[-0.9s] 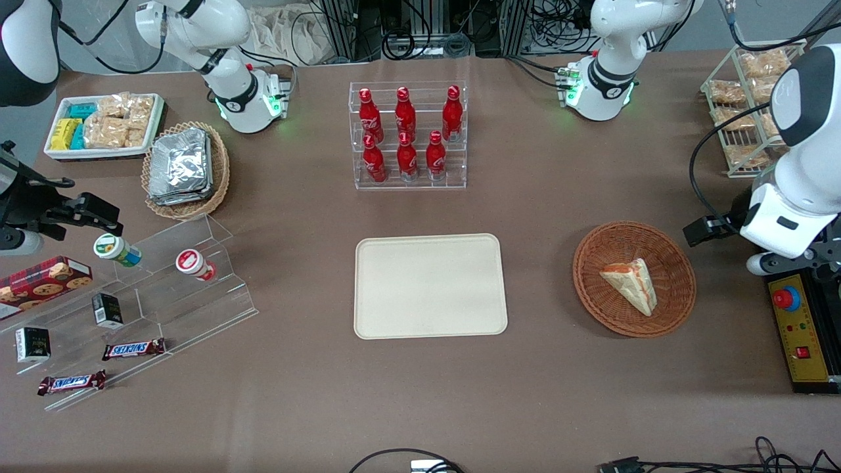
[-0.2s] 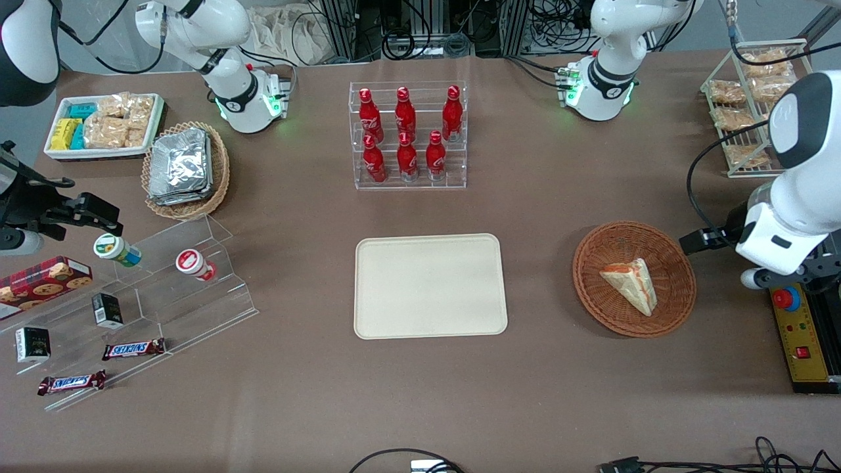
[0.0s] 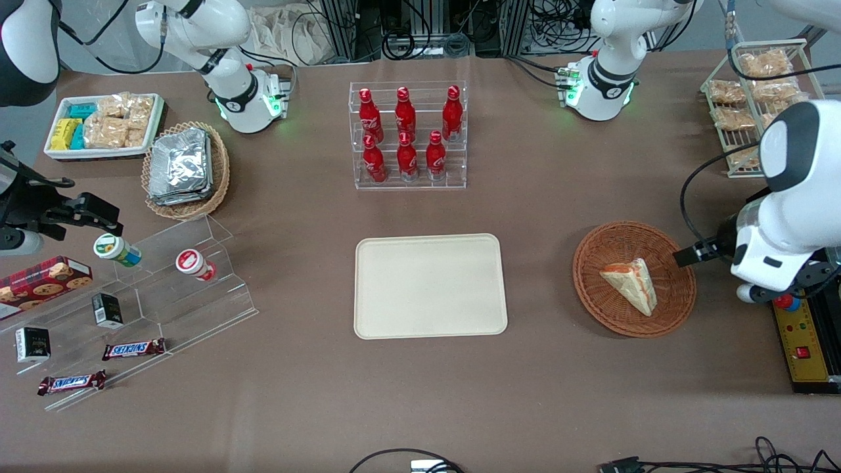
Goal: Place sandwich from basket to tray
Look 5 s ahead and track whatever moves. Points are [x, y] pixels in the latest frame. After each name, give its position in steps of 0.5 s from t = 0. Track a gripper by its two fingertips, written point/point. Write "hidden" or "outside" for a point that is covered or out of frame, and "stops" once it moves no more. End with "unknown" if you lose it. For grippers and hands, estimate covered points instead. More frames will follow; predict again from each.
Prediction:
triangular sandwich: [632, 282] [632, 282] [632, 282] [632, 282] [643, 284] [600, 287] hidden hidden hidden [485, 286] [485, 286]
gripper: [679, 260]/[722, 243] [649, 292]/[676, 267] [634, 291]/[656, 265] [625, 290]/[641, 268] [637, 288]/[646, 278] [610, 288]/[618, 284] [495, 272]/[503, 271] [482, 279]/[488, 278] [474, 281]/[499, 279] [511, 280]/[551, 275] [601, 245]/[645, 238]

